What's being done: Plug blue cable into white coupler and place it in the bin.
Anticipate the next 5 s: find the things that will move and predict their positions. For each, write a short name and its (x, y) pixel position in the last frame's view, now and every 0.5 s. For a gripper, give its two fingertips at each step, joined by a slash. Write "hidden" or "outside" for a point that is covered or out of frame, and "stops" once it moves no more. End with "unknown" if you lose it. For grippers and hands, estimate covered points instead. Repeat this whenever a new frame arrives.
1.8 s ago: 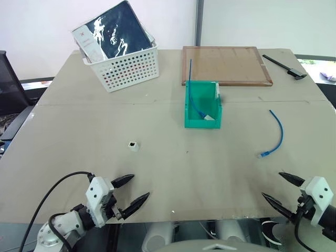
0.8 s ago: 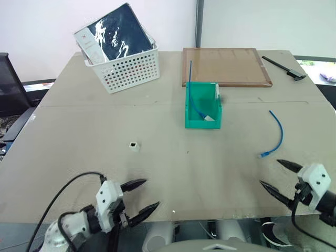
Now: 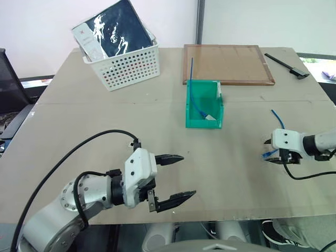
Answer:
blue ethernet cable: (282, 139) (261, 142) (234, 143) (222, 144) (223, 144) (223, 146) (238, 125) (242, 116) (241, 112) (248, 105) (241, 107)
left gripper: (184, 158)/(196, 191) (176, 154)/(191, 181) (165, 153)/(178, 176) (170, 149)/(180, 170) (186, 142)/(193, 164) (195, 152)/(198, 159) (207, 134)/(208, 139) (209, 126)/(210, 130) (208, 121)/(210, 126) (185, 123)/(190, 131) (146, 129)/(157, 141)
right gripper: (264, 143)/(264, 160) (238, 149)/(238, 155) (207, 144)/(209, 160) (215, 144)/(212, 168) (250, 151)/(237, 178) (252, 155)/(237, 181) (240, 147)/(222, 161) (228, 135)/(215, 143) (216, 124)/(211, 125) (211, 123)/(208, 124) (207, 127)/(205, 128)

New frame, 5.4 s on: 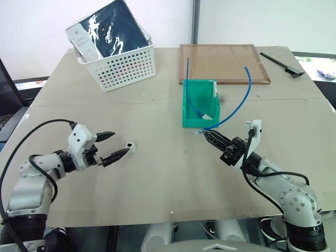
blue ethernet cable: (236, 109) (237, 111) (240, 112) (223, 108) (200, 102) (184, 103) (176, 111) (168, 119) (166, 120) (169, 114) (177, 100)
white coupler: (131, 148) (130, 146) (130, 142) (152, 143) (178, 145) (193, 146) (192, 146) (192, 146) (191, 146) (193, 141) (199, 128)
left gripper: (115, 133)/(130, 149) (123, 137)/(131, 152) (131, 141)/(133, 146) (153, 142)/(155, 148) (178, 144)/(180, 150) (194, 145)/(195, 151) (193, 145)/(194, 151) (193, 144)/(194, 151) (192, 145)/(193, 151) (194, 137)/(195, 143) (202, 118)/(203, 123)
right gripper: (204, 129)/(202, 131) (205, 130)/(203, 132) (207, 132)/(205, 134) (204, 133)/(202, 135) (199, 133)/(198, 137) (195, 136)/(194, 140) (193, 137)/(192, 141) (192, 138)/(191, 142) (191, 139)/(190, 143) (202, 137)/(197, 143) (232, 132)/(218, 143)

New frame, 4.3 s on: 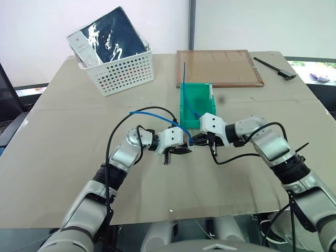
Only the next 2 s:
blue ethernet cable: (166, 119) (174, 105) (181, 91) (187, 80) (187, 80)
white coupler: (191, 146) (197, 134) (203, 121) (208, 110) (208, 110)
left gripper: (191, 145)/(192, 151) (199, 126)/(200, 131) (207, 107)/(208, 111) (206, 96)/(207, 98) (175, 106)/(189, 118)
right gripper: (190, 139)/(189, 143) (220, 134)/(210, 143) (250, 129)/(231, 143) (273, 124)/(247, 142) (269, 118)/(245, 137)

